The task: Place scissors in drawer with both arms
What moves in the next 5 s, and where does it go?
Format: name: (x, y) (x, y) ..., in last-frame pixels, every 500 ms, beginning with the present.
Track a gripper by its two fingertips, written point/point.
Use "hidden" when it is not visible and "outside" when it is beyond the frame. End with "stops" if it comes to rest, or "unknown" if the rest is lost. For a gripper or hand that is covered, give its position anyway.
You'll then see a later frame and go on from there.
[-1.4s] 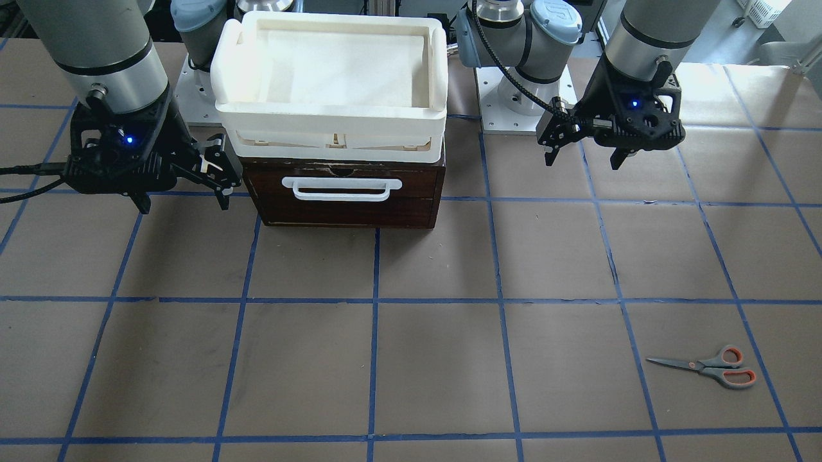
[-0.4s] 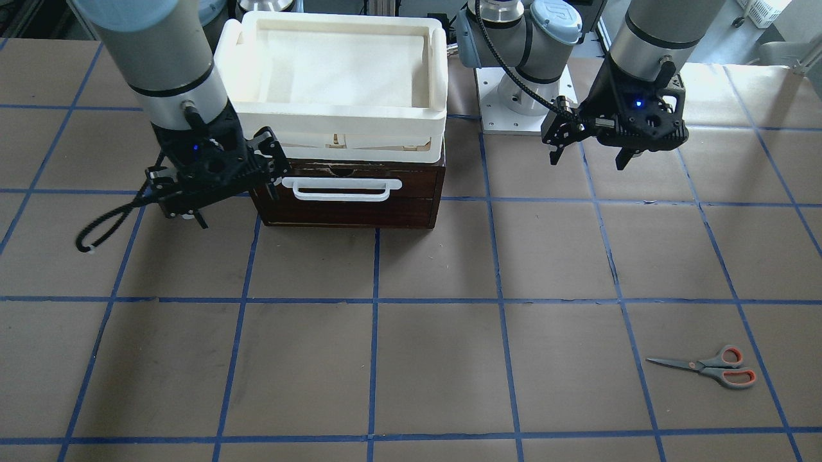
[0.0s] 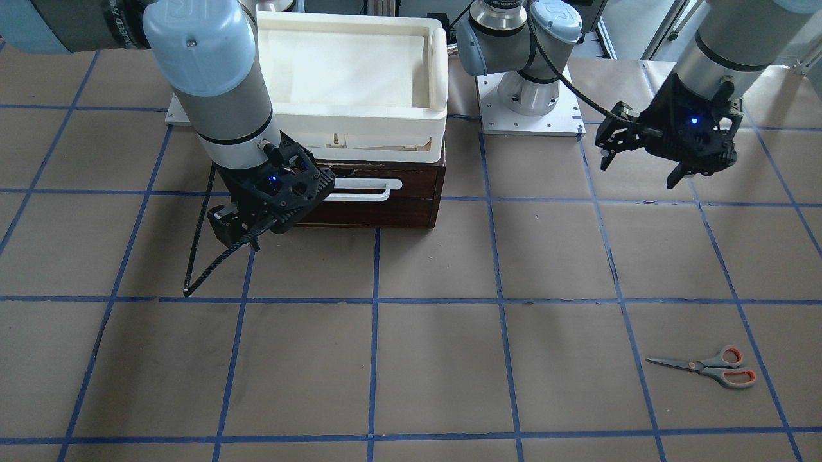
robot's left gripper: (662, 186)/(602, 169) (701, 232)/(648, 199) (727, 281)/(684, 240) (748, 322)/(715, 277) (738, 354)/(710, 309) (721, 374)/(698, 330) (724, 388)/(703, 343) (709, 388)/(690, 344) (702, 378)/(691, 351) (705, 375)/(698, 357) (703, 368)/(696, 349)
robot's right gripper: (302, 203)/(256, 242) (307, 203)/(273, 249) (318, 195)/(296, 239) (332, 187)/(324, 237) (333, 188)/(332, 238) (334, 183)/(333, 232) (336, 189)/(336, 238) stops

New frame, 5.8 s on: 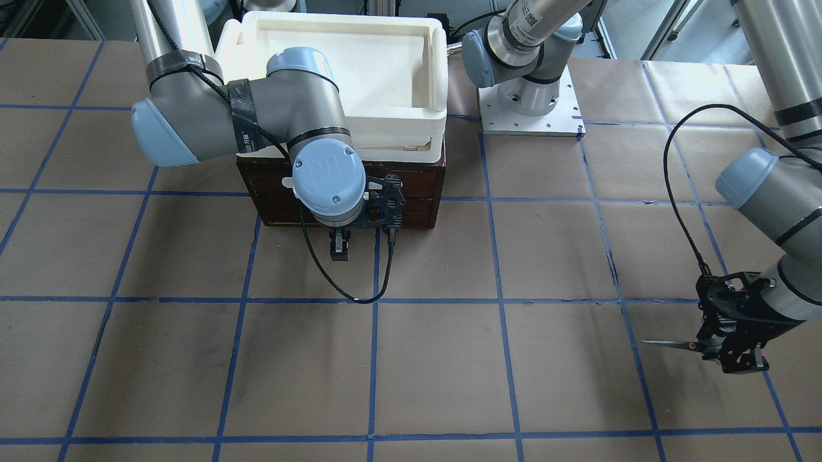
scissors with orange-grey handles: (706, 348) (706, 346) (704, 345) (701, 345) (700, 346) (700, 346) (701, 346) (701, 346) (701, 346) (695, 345) (686, 343)
wooden drawer with white handle: (343, 182) (344, 185) (343, 188) (340, 194) (340, 199) (339, 204) (338, 210) (337, 216) (337, 222) stops
robot's right gripper: (343, 195)/(342, 243) (346, 205)/(346, 253) (348, 217)/(347, 264) (341, 229)/(339, 277) (338, 238)/(336, 287) (338, 250)/(335, 300) (333, 260)/(330, 310) (331, 272)/(327, 323) (332, 282)/(329, 334) (332, 293)/(328, 346) (329, 296)/(325, 350)

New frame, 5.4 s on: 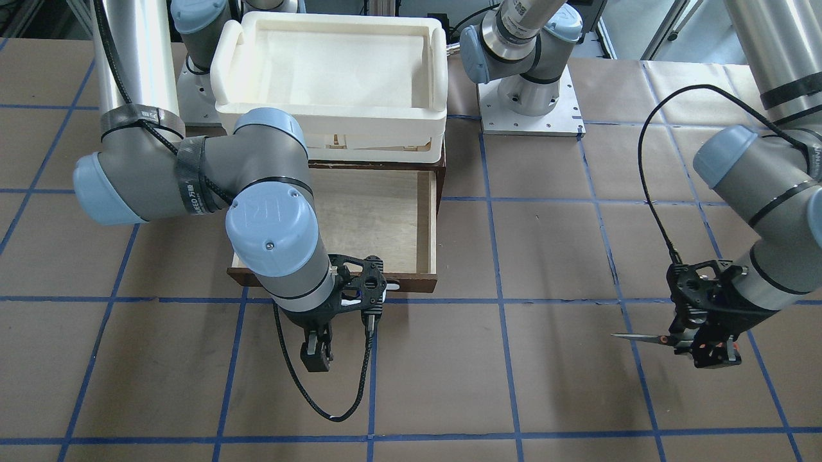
scissors with orange-grey handles: (678, 341) (614, 315) (550, 289) (484, 263) (413, 233) (388, 227) (371, 225) (370, 233) (370, 240) stops
robot's left gripper: (678, 356)/(671, 336) (632, 332)/(626, 312) (560, 305)/(555, 284) (467, 273)/(464, 253) (402, 244)/(402, 225) (367, 227)/(369, 209) (362, 232)/(366, 215) (360, 245)/(364, 215) (393, 248)/(369, 207) (496, 259)/(441, 230) (579, 232)/(518, 222)
robot's right gripper: (329, 297)/(325, 351) (307, 260)/(297, 318) (235, 191)/(204, 251) (179, 159)/(122, 210) (179, 142)/(106, 177) (172, 143)/(92, 161) (176, 149)/(98, 154) (176, 150)/(100, 150) (180, 149)/(106, 148) (193, 150)/(120, 146) (195, 150)/(122, 145)

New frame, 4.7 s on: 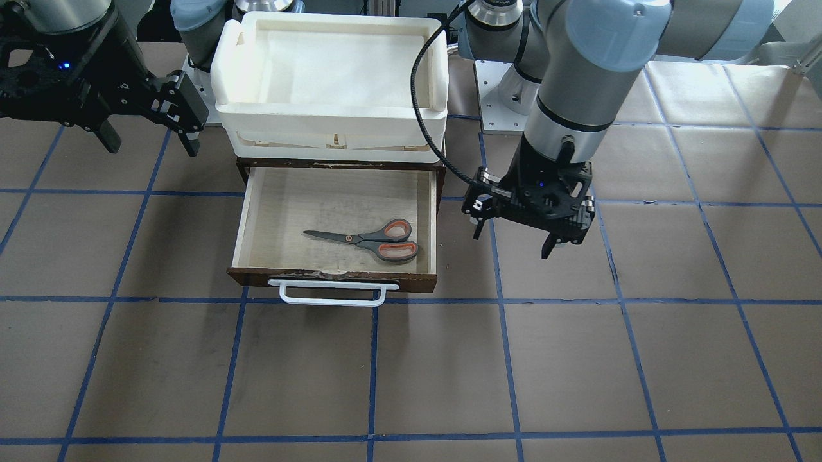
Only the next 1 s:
robot's left gripper: (537, 253)/(476, 235) (592, 213)/(532, 204) (603, 173)/(543, 167)

